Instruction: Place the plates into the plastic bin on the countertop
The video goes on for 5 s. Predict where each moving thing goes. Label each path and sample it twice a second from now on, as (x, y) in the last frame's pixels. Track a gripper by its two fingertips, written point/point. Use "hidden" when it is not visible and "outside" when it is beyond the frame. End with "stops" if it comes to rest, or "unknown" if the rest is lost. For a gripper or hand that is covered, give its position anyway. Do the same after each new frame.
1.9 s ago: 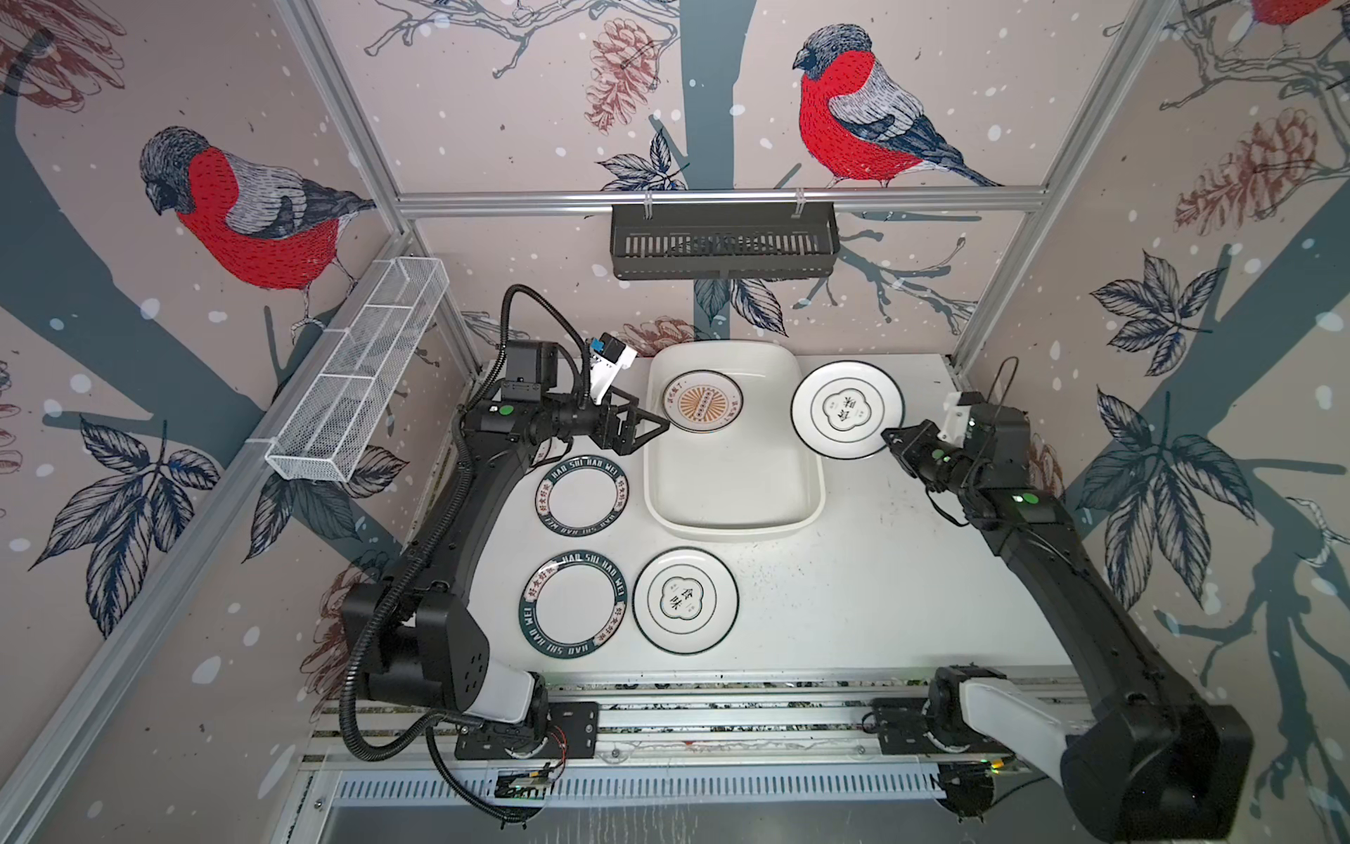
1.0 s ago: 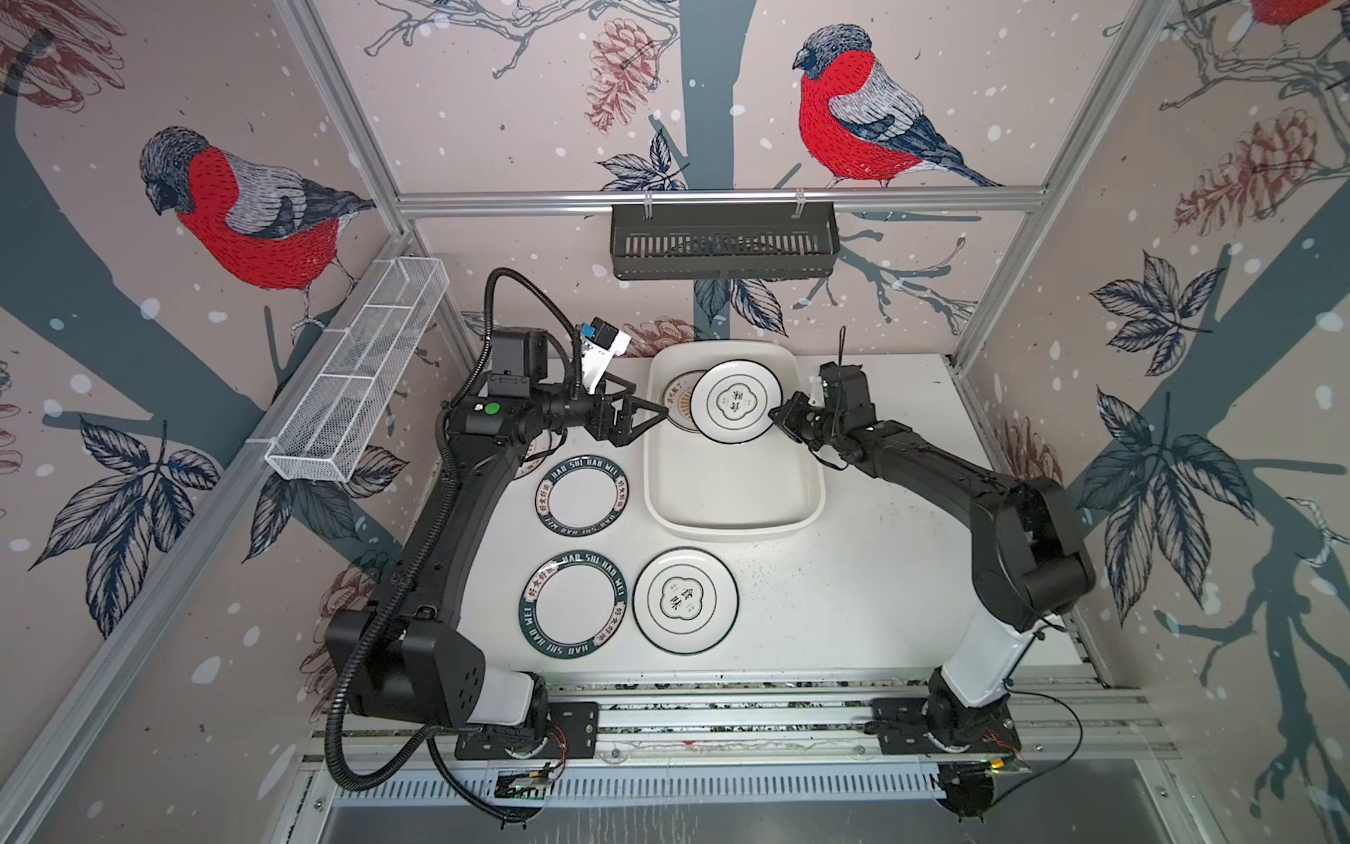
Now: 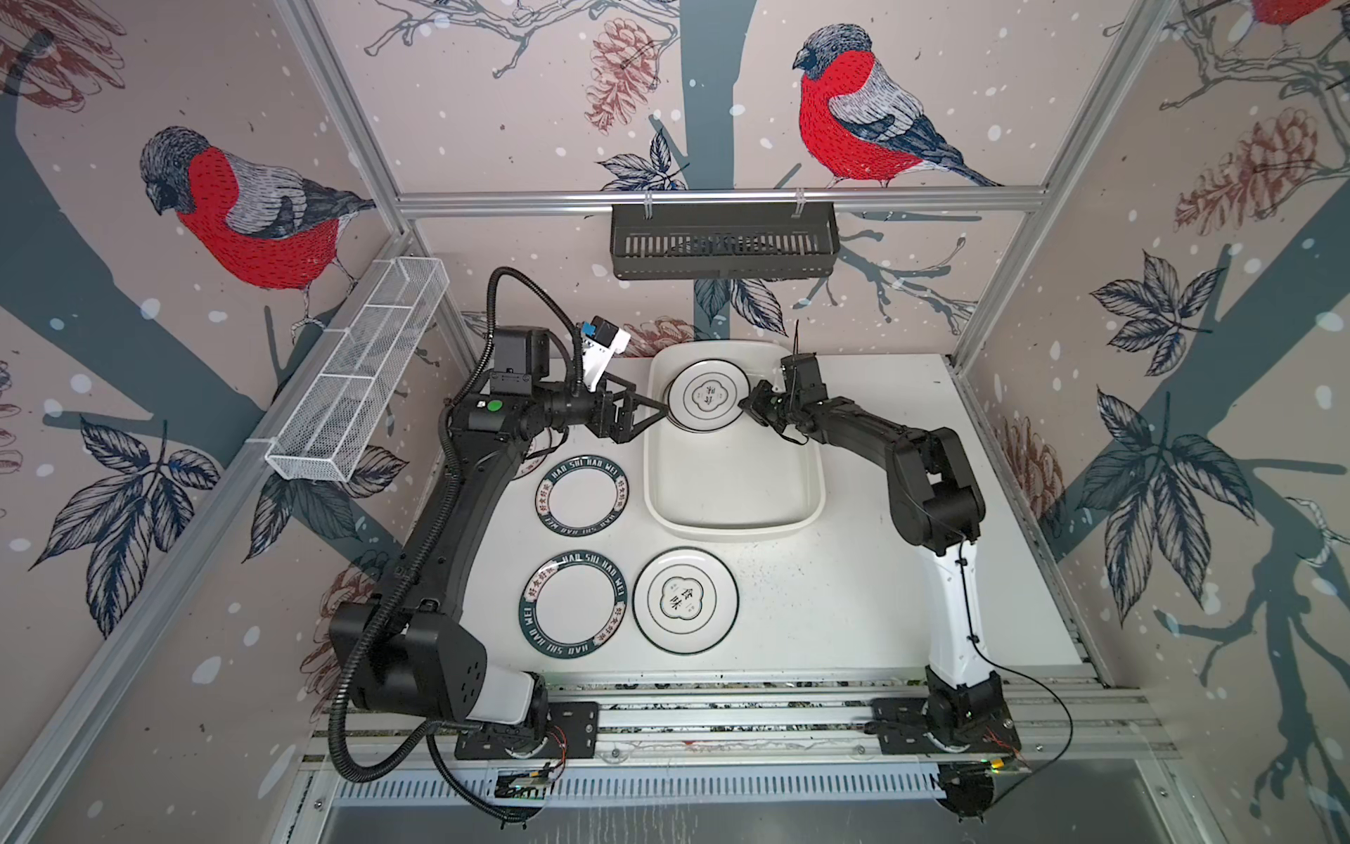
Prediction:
robot's left gripper: (636, 388)/(667, 409) (637, 387)/(667, 408) (637, 386)/(667, 407) (637, 385)/(667, 407) (637, 384)/(667, 406) (620, 403)/(657, 418) (564, 451)/(601, 439) (537, 469)/(579, 456) (530, 453)/(572, 444) (536, 448)/(576, 439) (530, 441)/(572, 433)
robot's right gripper: (743, 401)/(744, 402) (738, 400)/(741, 402) (736, 395)/(742, 402) (737, 398)/(746, 406) (736, 395)/(745, 403) (747, 395)/(757, 402) (782, 417)/(794, 423) (787, 428)/(800, 434) stops

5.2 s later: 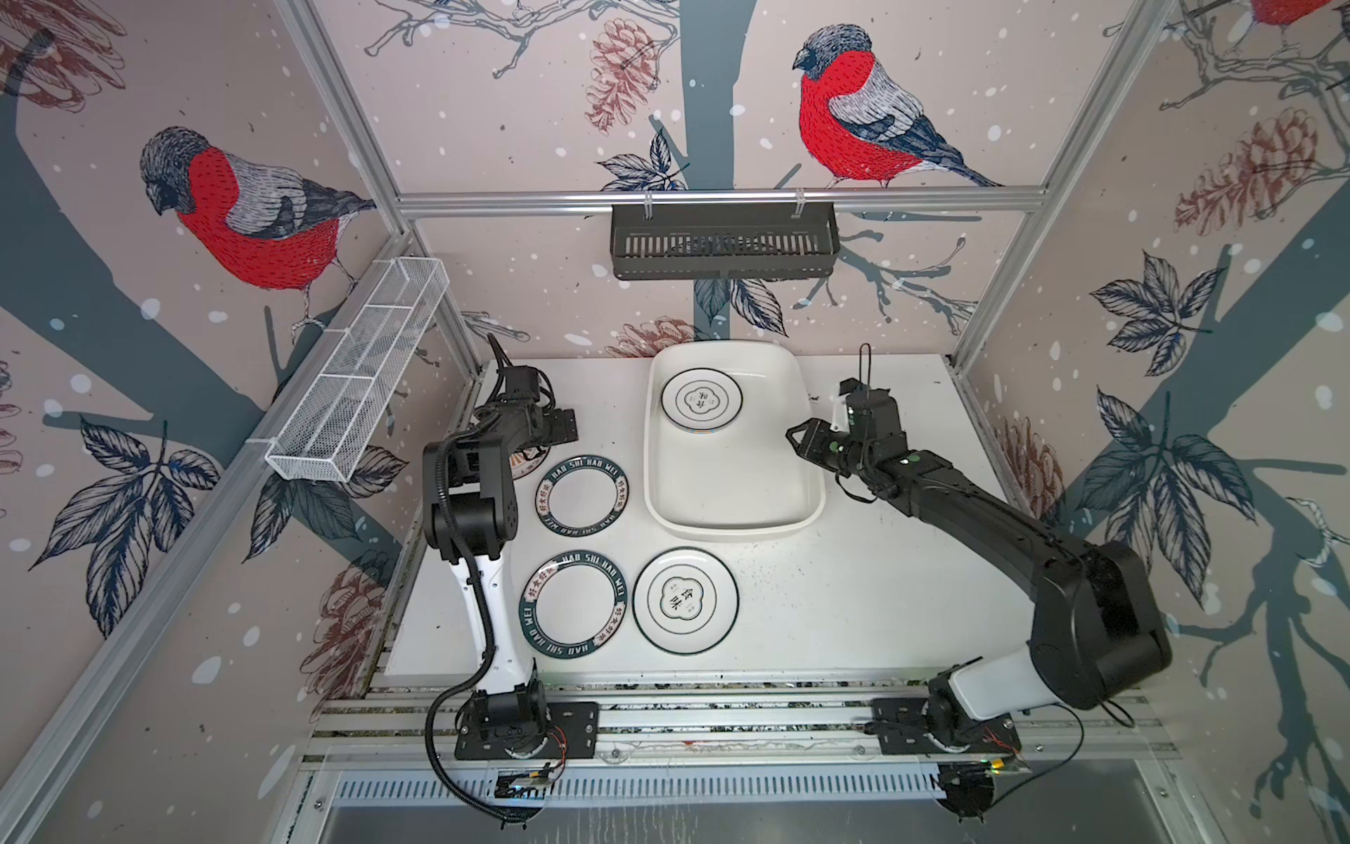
plate with orange sunburst: (538, 426) (538, 426) (538, 426) (538, 426) (538, 426) (538, 426) (538, 426) (538, 426) (541, 425) (554, 418) (566, 411)
robot's left gripper: (532, 439)/(573, 431) (549, 433)/(588, 425) (562, 432)/(599, 425) (565, 435)/(602, 427) (563, 433)/(600, 424) (515, 434)/(558, 423) (488, 447)/(530, 433) (479, 452)/(520, 435) (496, 452)/(534, 435) (515, 439)/(550, 424) (528, 431)/(558, 416)

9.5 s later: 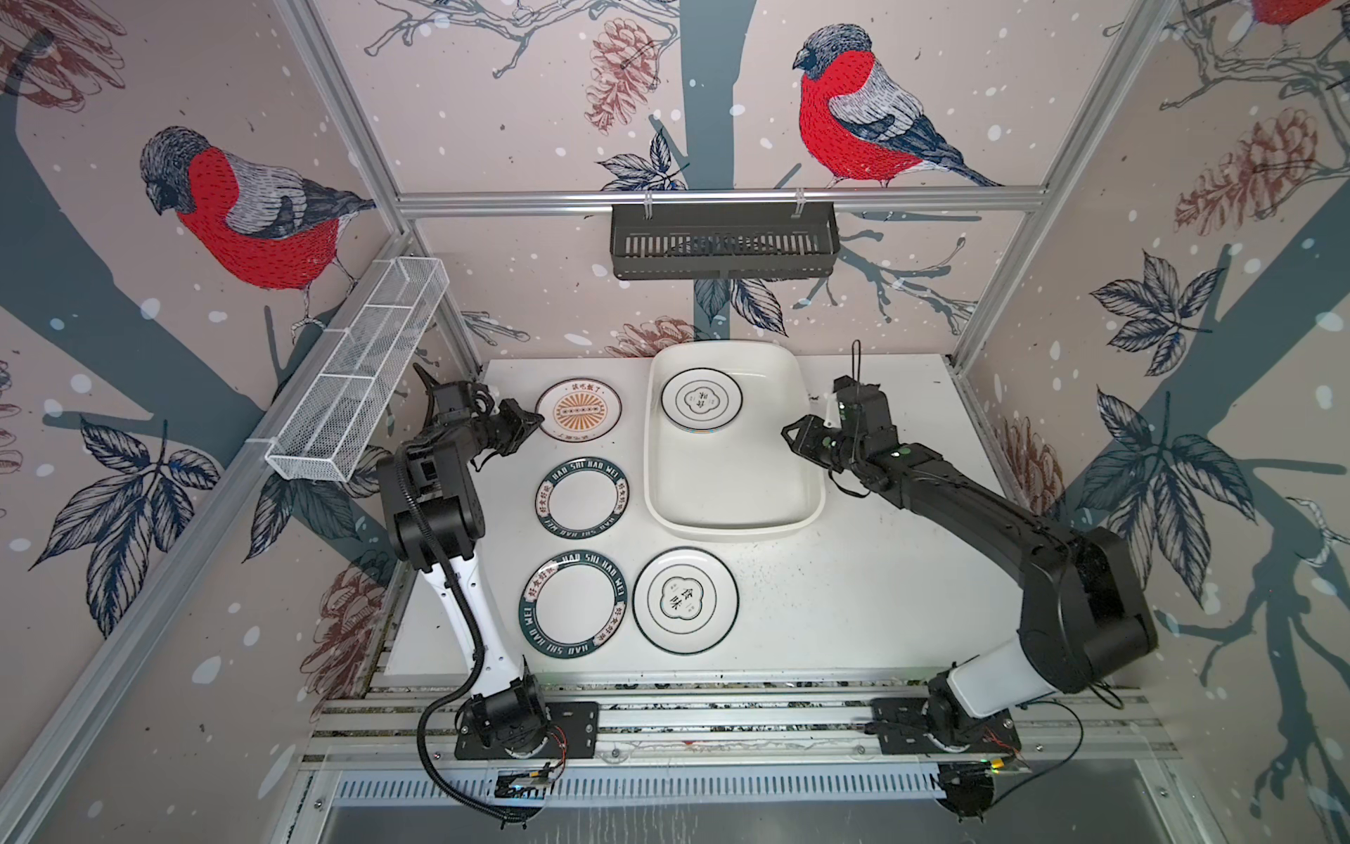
plate with orange sunburst: (578, 409) (590, 397) (606, 385) (634, 380) (671, 386) (697, 398) (704, 403) (710, 403) (714, 402) (719, 396) (717, 387)
robot's left gripper: (541, 419)/(542, 417) (549, 412)/(549, 410) (560, 395)/(561, 393) (585, 386)/(586, 384) (636, 389)/(637, 387) (653, 394)/(655, 393) (660, 400)/(661, 399) (666, 397)/(667, 396) (665, 397)/(670, 394) (614, 376)/(632, 366) (591, 361)/(612, 351)
robot's right gripper: (784, 430)/(795, 436) (784, 429)/(795, 436) (783, 426)/(795, 432) (759, 417)/(772, 423) (740, 424)/(752, 428) (746, 427)/(758, 431) (744, 423)/(753, 426) (747, 423)/(751, 425) (749, 421)/(750, 421) (764, 412)/(764, 413) (753, 401)/(753, 402)

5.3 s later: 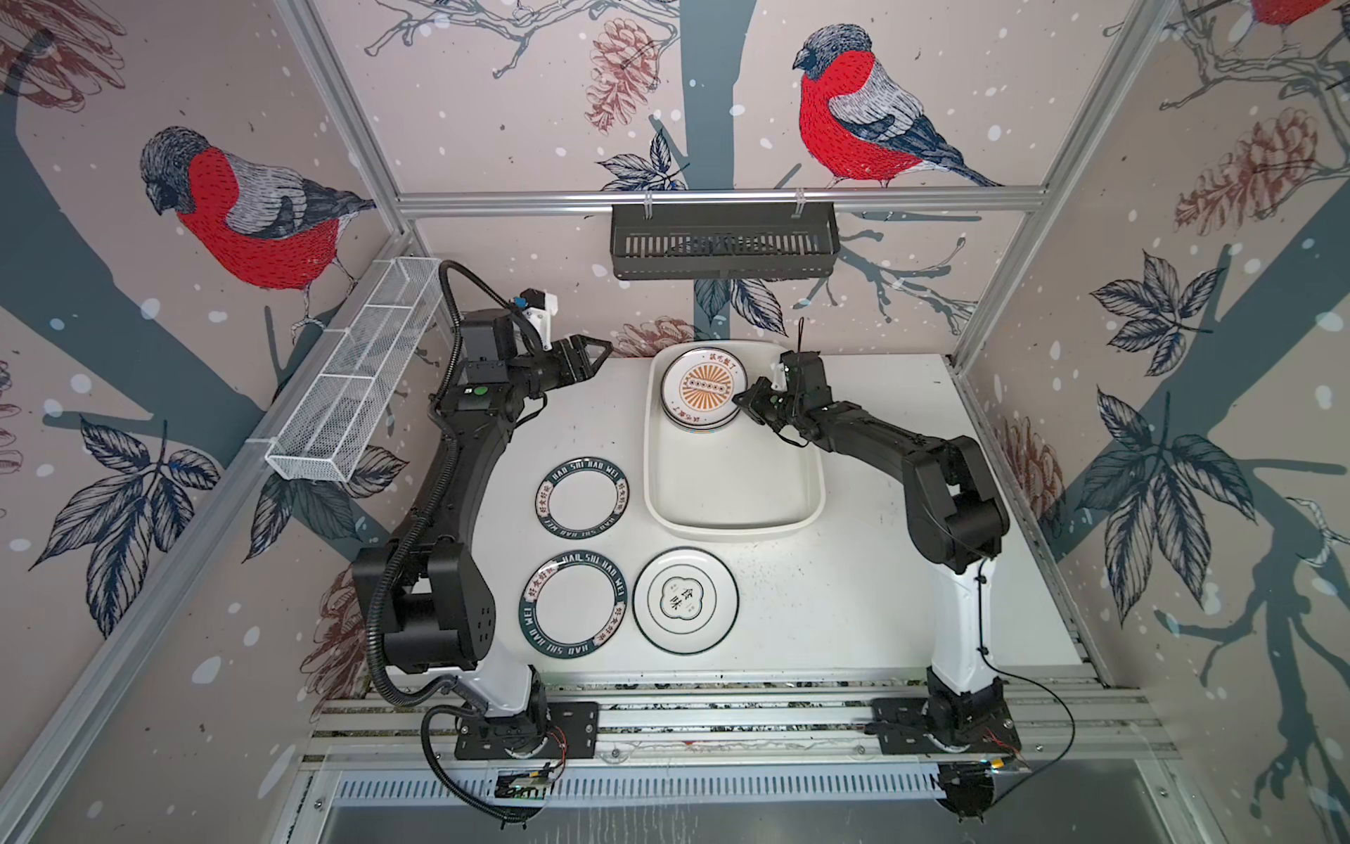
robot's left gripper: (588, 353)/(611, 346) (589, 358)/(612, 351) (591, 359)/(613, 352) (591, 360)/(613, 352) (591, 360)/(613, 352) (591, 359)/(613, 351) (592, 358)/(613, 350) (582, 346)/(611, 342) (588, 382)/(623, 393) (609, 399)/(640, 417) (615, 404)/(646, 420)
robot's right gripper: (738, 396)/(738, 397) (733, 396)/(734, 397) (737, 399)/(738, 400) (733, 401)/(737, 405) (732, 399)/(738, 407) (731, 401)/(738, 409) (732, 401)/(740, 410) (733, 382)/(742, 390) (748, 437)/(761, 439) (750, 565)/(763, 560) (765, 611)/(779, 610)

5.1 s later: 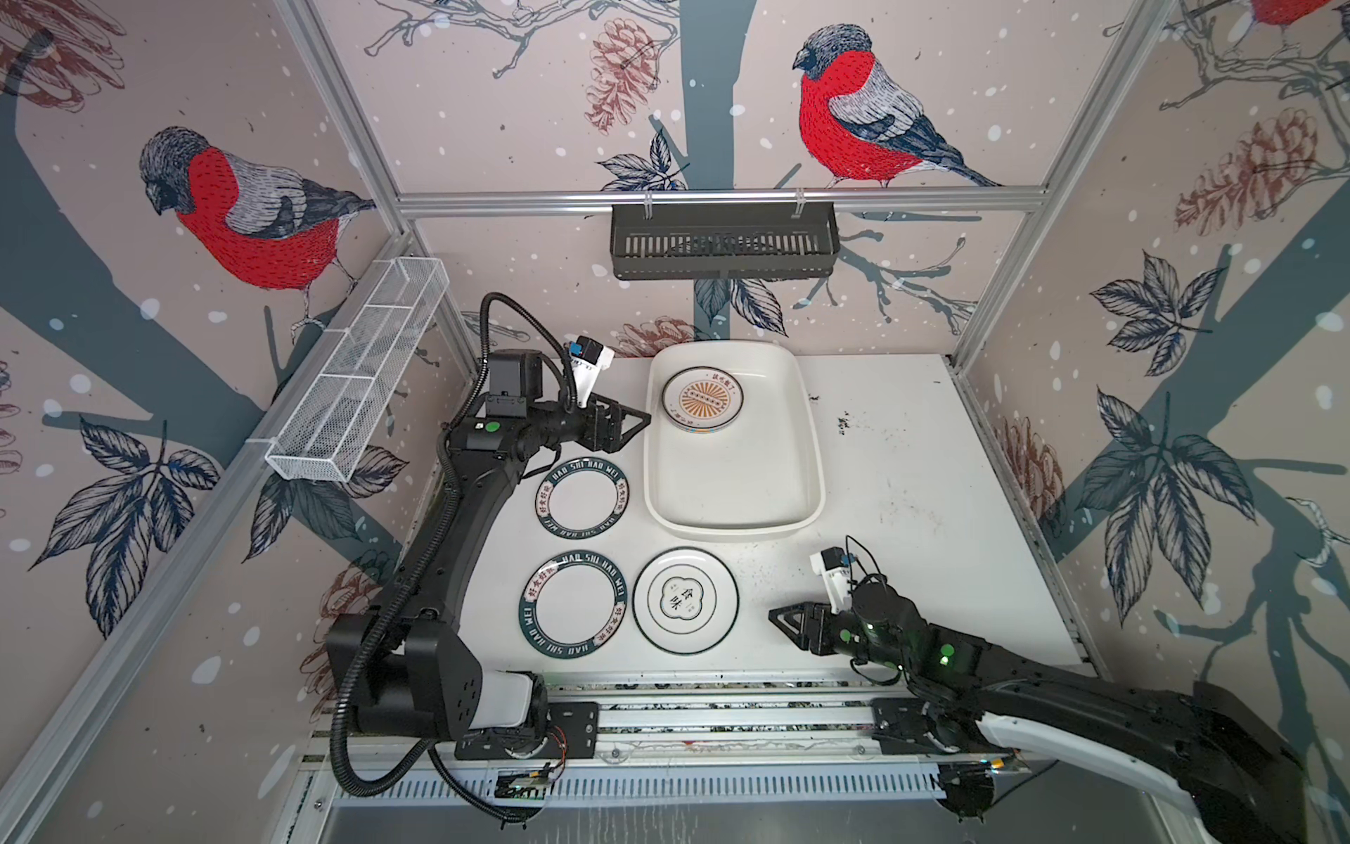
robot's right gripper: (768, 614)/(781, 614) (769, 617)/(782, 621) (755, 617)/(766, 621) (740, 614)/(750, 619) (724, 610)/(731, 615) (722, 606)/(728, 611) stops

